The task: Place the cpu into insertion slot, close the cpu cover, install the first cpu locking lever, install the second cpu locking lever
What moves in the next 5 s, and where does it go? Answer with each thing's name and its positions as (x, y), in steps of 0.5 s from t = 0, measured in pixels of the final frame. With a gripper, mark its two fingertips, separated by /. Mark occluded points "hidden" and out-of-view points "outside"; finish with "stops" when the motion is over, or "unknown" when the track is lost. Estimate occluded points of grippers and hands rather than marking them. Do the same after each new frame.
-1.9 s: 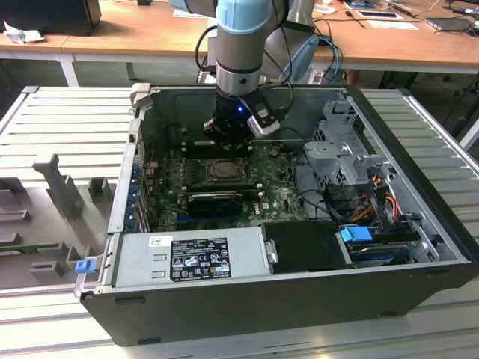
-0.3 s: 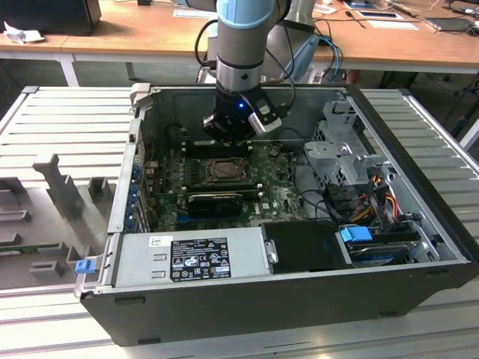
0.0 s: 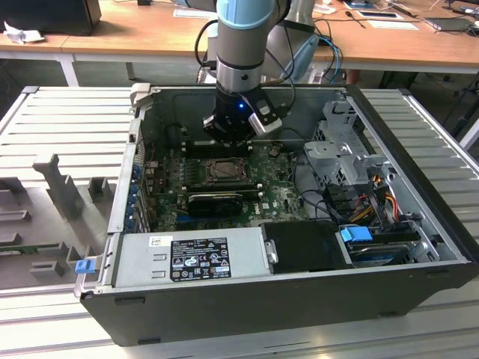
gripper: (232, 154)/(232, 154) (232, 155)/(232, 155) (232, 156)/(232, 156) (233, 154)/(232, 154) (233, 153)/(233, 153) (233, 155)/(233, 155) (234, 151)/(234, 151) (234, 155)/(234, 155) (235, 162)/(235, 162) (235, 168)/(235, 168) (235, 174)/(235, 174)

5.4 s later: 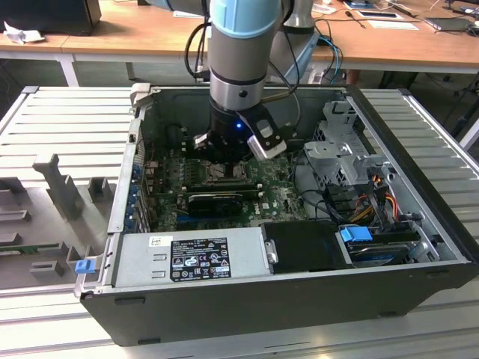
metal cpu locking lever: (233, 174) (230, 177) (228, 179) (227, 180) (226, 181) stops
gripper: (228, 175)/(227, 175) (220, 177)/(220, 177) (219, 181)/(219, 181) (215, 181)/(215, 181) (211, 180)/(210, 180) (209, 182)/(208, 182) stops

